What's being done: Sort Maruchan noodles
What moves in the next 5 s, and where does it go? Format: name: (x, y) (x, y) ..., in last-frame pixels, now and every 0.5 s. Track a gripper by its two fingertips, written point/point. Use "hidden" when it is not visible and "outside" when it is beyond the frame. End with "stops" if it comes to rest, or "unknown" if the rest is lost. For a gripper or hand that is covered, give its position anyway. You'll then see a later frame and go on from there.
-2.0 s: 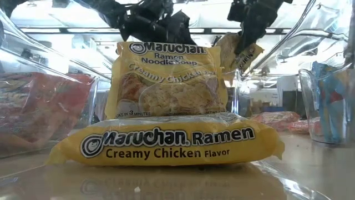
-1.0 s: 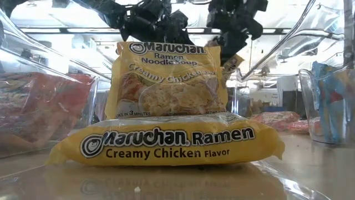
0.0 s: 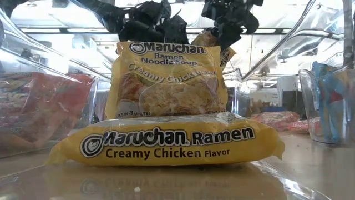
yellow Maruchan ramen packet: (205, 58) (201, 60) (196, 62) (191, 63) (174, 40) (177, 15) (184, 10) (190, 7) (193, 6) (194, 8) (199, 21)
robot's left gripper: (200, 68)/(203, 60) (201, 66)/(203, 62) (203, 72)/(205, 67) (192, 69)/(195, 63) (173, 40)/(175, 33) (175, 15)/(176, 7) (182, 18)/(183, 8) (188, 11)/(190, 2) (190, 12)/(191, 2) (191, 13)/outside (187, 33)/(187, 17)
robot's right gripper: (213, 55)/(209, 57) (218, 56)/(213, 59) (236, 46)/(232, 51) (229, 55)/(230, 62) (203, 46)/(206, 54) (198, 15)/(198, 27) (199, 8)/(197, 20) (199, 8)/(197, 20) (198, 1)/(196, 12) (198, 3)/(196, 11) (203, 16)/(202, 23)

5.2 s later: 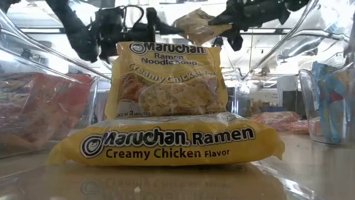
yellow Maruchan ramen packet: (201, 27) (216, 5) hidden (164, 1) (169, 42) (172, 63) (174, 75) (175, 82) stops
red snack bag: (308, 126) (308, 126) (308, 126) (308, 126) (308, 126) (308, 126) (308, 126) (308, 126) (308, 126) (301, 126) (292, 126)
robot's left gripper: (181, 48)/(182, 33) (167, 74)/(170, 60) (171, 68)/(173, 53) (167, 40)/(164, 22) (155, 33)/(151, 14) (148, 46)/(144, 27) (150, 42)/(146, 23) (157, 22)/(152, 4) (168, 25)/(167, 9) (168, 25)/(170, 10) (168, 28)/(170, 13)
robot's right gripper: (209, 24)/(208, 30) outside/(224, 10) outside outside (204, 27)/(203, 45) (192, 32)/(193, 51) (204, 29)/(206, 35) (248, 84)/(249, 84) (321, 104)/(318, 105) (354, 121)/(344, 121) (280, 120)/(277, 121)

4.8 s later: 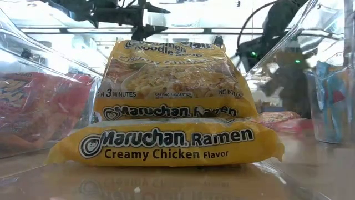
robot's left gripper: (168, 28)/(170, 13) (167, 30)/(170, 15) (158, 61)/(165, 48) (162, 84)/(170, 71) (162, 84)/(170, 72) (161, 86)/(169, 74) (156, 93)/(164, 81) (152, 100)/(160, 87) (151, 103)/(160, 91) (149, 107)/(157, 96) (160, 117)/(169, 106)
robot's right gripper: (327, 123)/(319, 123) (204, 91)/(206, 93) (221, 100)/(224, 102) (228, 112)/(234, 115) (210, 119)/(215, 121) (203, 102)/(207, 106) (204, 117)/(208, 119) (206, 124)/(210, 127) (205, 124)/(210, 126) (189, 111)/(193, 114) (189, 118)/(193, 121)

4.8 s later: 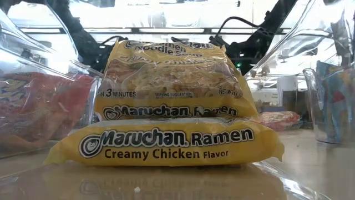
robot's left gripper: (156, 113)/(164, 102) (165, 111)/(173, 99) (157, 116)/(165, 106) (155, 114)/(164, 104) (155, 115)/(163, 105) (153, 121)/(162, 112) (153, 124)/(162, 114) (152, 125)/(161, 116) (153, 121)/(161, 111) (158, 122)/(166, 111) (163, 116)/(169, 107)
robot's right gripper: (188, 118)/(193, 121) (193, 123)/(197, 125) (195, 125)/(199, 127) (183, 112)/(188, 114) (183, 124)/(187, 127) (187, 126)/(191, 128) (186, 121)/(190, 124) (181, 119)/(185, 122) (184, 124)/(188, 126) stops

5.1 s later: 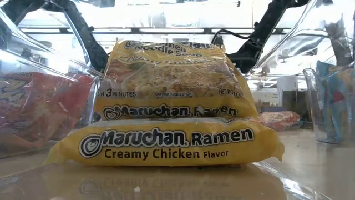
red snack bag: hidden hidden hidden hidden (140, 42) (49, 42) (40, 64) (32, 87) (32, 96) (32, 107) (32, 110)
robot's left gripper: (163, 115)/(169, 107) (165, 113)/(167, 109) (164, 103)/(165, 100) (159, 76)/(160, 73) (131, 35)/(132, 29) (27, 23)/(23, 15) outside outside outside outside (61, 48)/(54, 35)
robot's right gripper: (184, 124)/(188, 126) (183, 124)/(187, 126) (196, 105)/(200, 107) (204, 87)/(207, 90) (209, 83)/(212, 86) (208, 86)/(212, 89) (207, 84)/(211, 88) (208, 86)/(212, 89) (208, 86)/(212, 89) (213, 89)/(216, 92) (232, 99)/(236, 101)

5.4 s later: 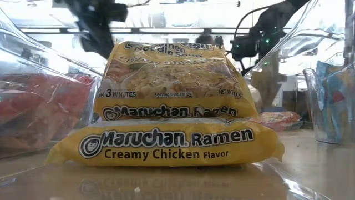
red and orange snack bag: (275, 121) (275, 121) (267, 121) (252, 121) hidden hidden hidden hidden hidden hidden hidden
robot's left gripper: (113, 61)/(113, 54) (163, 77)/(165, 70) (169, 81)/(173, 75) (170, 79)/(174, 73) (170, 96)/(176, 88) (176, 104)/(182, 95) (178, 102)/(184, 93) (178, 108)/(185, 99) (187, 115)/(193, 107) (193, 116)/(198, 107) (201, 116)/(207, 108)
robot's right gripper: (264, 106)/(267, 106) (273, 109)/(274, 108) (277, 123)/(278, 121) (235, 116)/(237, 118) (224, 105)/(226, 106) (231, 114)/(231, 114) (232, 117)/(232, 117) (232, 123)/(233, 123) (229, 123)/(229, 123) (226, 122)/(226, 122) (225, 122)/(225, 122)

